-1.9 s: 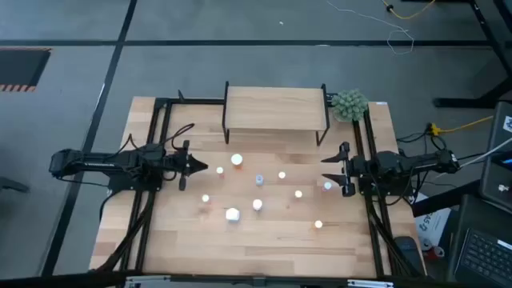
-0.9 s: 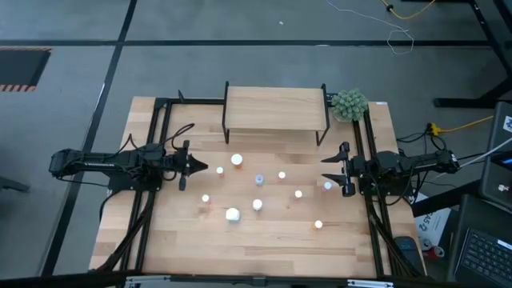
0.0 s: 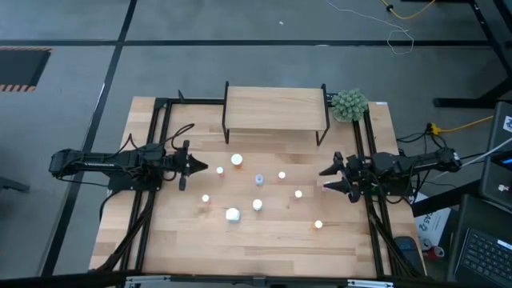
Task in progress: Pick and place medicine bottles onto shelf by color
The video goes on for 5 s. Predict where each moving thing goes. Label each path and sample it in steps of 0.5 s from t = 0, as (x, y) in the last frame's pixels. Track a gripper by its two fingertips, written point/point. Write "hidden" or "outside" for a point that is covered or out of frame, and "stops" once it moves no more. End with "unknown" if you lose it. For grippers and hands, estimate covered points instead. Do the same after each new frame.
robot's right gripper: (323, 185)/(319, 174) (321, 175)/(318, 164) (328, 180)/(334, 171) (325, 187)/(332, 180) (322, 187)/(330, 179) (322, 189)/(330, 182) (323, 188)/(327, 185) (306, 159)/(309, 154) (311, 113)/(315, 110) (312, 120)/(316, 117) (310, 120)/(315, 115)

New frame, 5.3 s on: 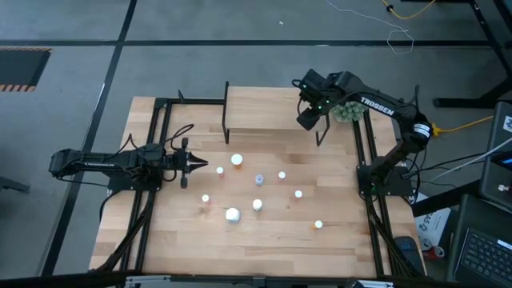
robot's right gripper: (309, 117)/(314, 111) (291, 120)/(294, 114) (283, 177)/(283, 169) (280, 192)/(281, 183) (274, 180)/(277, 172) (279, 183)/(283, 175) (282, 174)/(288, 168) (289, 177)/(294, 170) (300, 172)/(305, 165) (281, 174)/(286, 169) (278, 176)/(285, 171)

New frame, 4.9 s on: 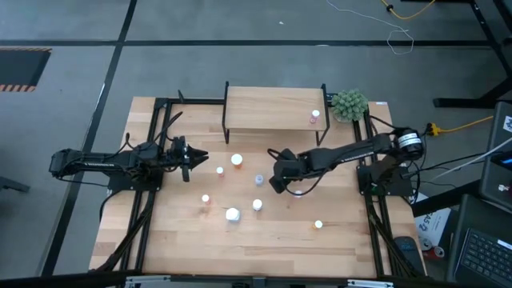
robot's right gripper: (279, 176)/(286, 171) (276, 174)/(284, 167) (276, 178)/(283, 171) (277, 180)/(284, 173) (278, 178)/(281, 175) (267, 154)/(270, 149) (277, 113)/(281, 110) (283, 114)/(287, 111) (283, 112)/(287, 109) (282, 113)/(288, 109) (279, 106)/(286, 101)

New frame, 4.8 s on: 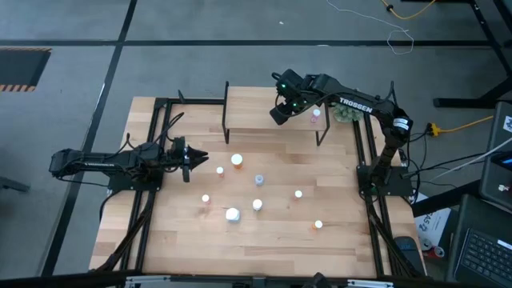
robot's right gripper: (281, 112)/(287, 107) (275, 87)/(282, 82) (291, 116)/(294, 110) (296, 157)/(298, 148) (306, 195)/(307, 184) (299, 194)/(305, 187) (294, 195)/(301, 189) (293, 193)/(301, 188) (293, 195)/(300, 189) stops

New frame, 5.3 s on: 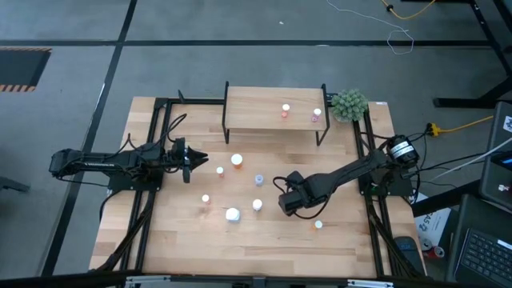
robot's right gripper: (295, 196)/(300, 193) (282, 176)/(286, 171) (275, 118)/(280, 113) (299, 87)/(304, 83) (305, 100)/(310, 97) (306, 100)/(310, 97) (306, 100)/(311, 96) (306, 101)/(310, 97) (306, 101)/(311, 97) (305, 101)/(311, 97) (301, 89)/(310, 83)

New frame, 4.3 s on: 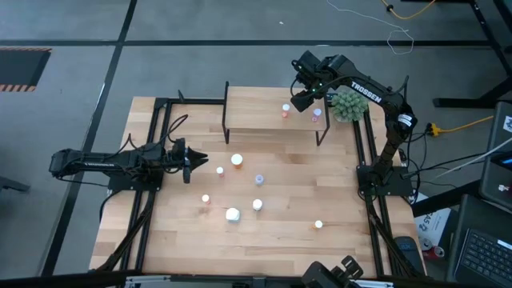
robot's right gripper: (305, 102)/(311, 97) (302, 97)/(310, 91) (296, 84)/(304, 79) (295, 108)/(301, 103) (308, 133)/(311, 122) (316, 162)/(318, 148) (325, 190)/(330, 178) (317, 214)/(324, 205) (313, 225)/(320, 217) (313, 229)/(320, 221) (314, 228)/(319, 221)

